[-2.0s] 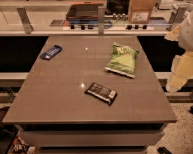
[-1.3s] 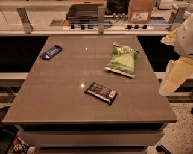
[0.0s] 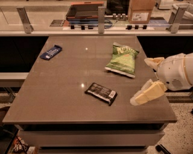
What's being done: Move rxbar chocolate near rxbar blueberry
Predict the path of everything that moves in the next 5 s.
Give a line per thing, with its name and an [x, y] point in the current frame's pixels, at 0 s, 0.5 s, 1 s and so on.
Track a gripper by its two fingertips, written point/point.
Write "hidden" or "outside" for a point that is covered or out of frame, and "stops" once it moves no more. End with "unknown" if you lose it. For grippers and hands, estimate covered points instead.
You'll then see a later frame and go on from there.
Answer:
robot gripper: [132, 102]/[145, 60] [123, 105]/[140, 64] [117, 109]/[136, 69] [112, 113]/[133, 74] [104, 113]/[125, 74] [103, 113]/[124, 74] [100, 112]/[121, 75] [95, 113]/[116, 77] [94, 108]/[110, 80] [95, 100]/[104, 85] [94, 97]/[101, 87]

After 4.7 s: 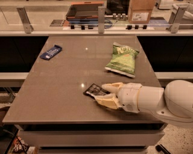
black chocolate rxbar: [100, 95] [99, 95] [99, 95] [95, 87] [89, 77] [81, 69] [72, 66] [64, 63] [58, 57] [58, 52] [63, 49]
robot gripper: [95, 97]/[102, 86] [94, 97]/[101, 87] [94, 97]/[100, 87] [91, 89]/[97, 79] [84, 79]/[91, 69] [75, 71]/[82, 61] [65, 67]/[72, 58] [57, 64]/[64, 55] [51, 59]/[58, 50] [51, 53]/[58, 45] [56, 50]/[63, 42]

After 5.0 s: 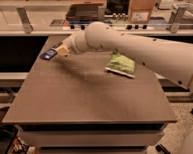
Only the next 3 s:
black chocolate rxbar: [63, 49] [67, 52] [68, 57] [69, 61] [68, 62] stops
robot gripper: [56, 50]/[63, 42] [60, 52]/[67, 45] [62, 58]/[69, 50] [62, 62]/[69, 54] [62, 62]/[69, 55] [61, 63]/[68, 55] [60, 64]/[68, 55]

